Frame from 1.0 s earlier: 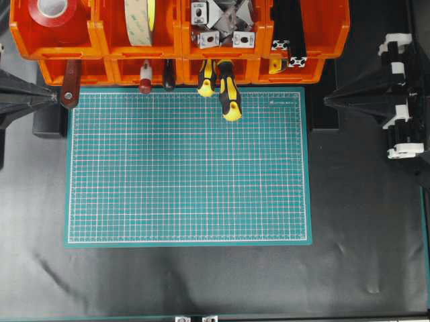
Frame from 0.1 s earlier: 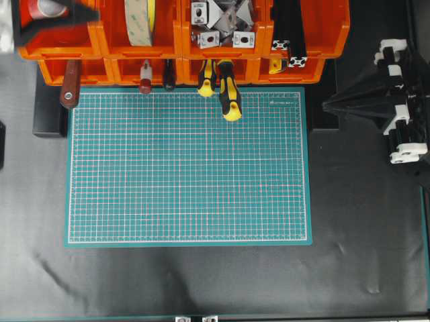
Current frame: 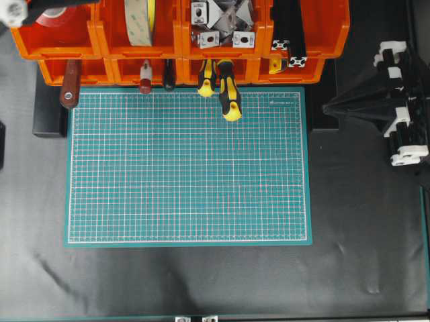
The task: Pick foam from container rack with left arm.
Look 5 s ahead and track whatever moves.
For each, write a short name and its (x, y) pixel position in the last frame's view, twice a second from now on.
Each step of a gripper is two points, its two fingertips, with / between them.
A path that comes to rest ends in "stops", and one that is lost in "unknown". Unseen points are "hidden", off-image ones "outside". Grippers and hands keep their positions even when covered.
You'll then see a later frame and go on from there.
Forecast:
foam tape roll: (140, 16) (140, 16) (140, 16) (140, 16) (141, 16) (149, 42) (165, 108) (181, 174) (185, 196) (187, 194) (191, 196)
robot's left gripper: (104, 3)/(106, 3) outside outside (131, 3)/outside (141, 6)/outside outside (178, 36)/(179, 42) (187, 224)/(183, 245) (185, 221)/(186, 238) (187, 211)/(189, 228) (185, 197)/(190, 227)
robot's right gripper: (347, 110)/(346, 102) (347, 116)/(346, 108) (348, 120)/(346, 112) (350, 123)/(349, 115) (352, 123)/(350, 115) (353, 124)/(351, 115) (353, 123)/(352, 115) (358, 121)/(356, 113) (367, 119)/(365, 110) stops

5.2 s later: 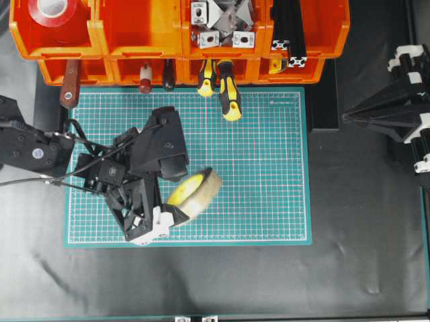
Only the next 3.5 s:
foam tape roll: (193, 197) (202, 201) (207, 204) stops
robot's left gripper: (182, 178)/(192, 226) (177, 168)/(186, 219) (137, 145)/(126, 208) (52, 86)/(37, 147) (47, 79)/(36, 137) (31, 76)/(18, 135) stops
robot's right gripper: (370, 119)/(367, 110) (370, 119)/(368, 111) (369, 120)/(367, 111) (377, 117)/(375, 108) (392, 112)/(389, 103) (397, 109)/(395, 100) stops

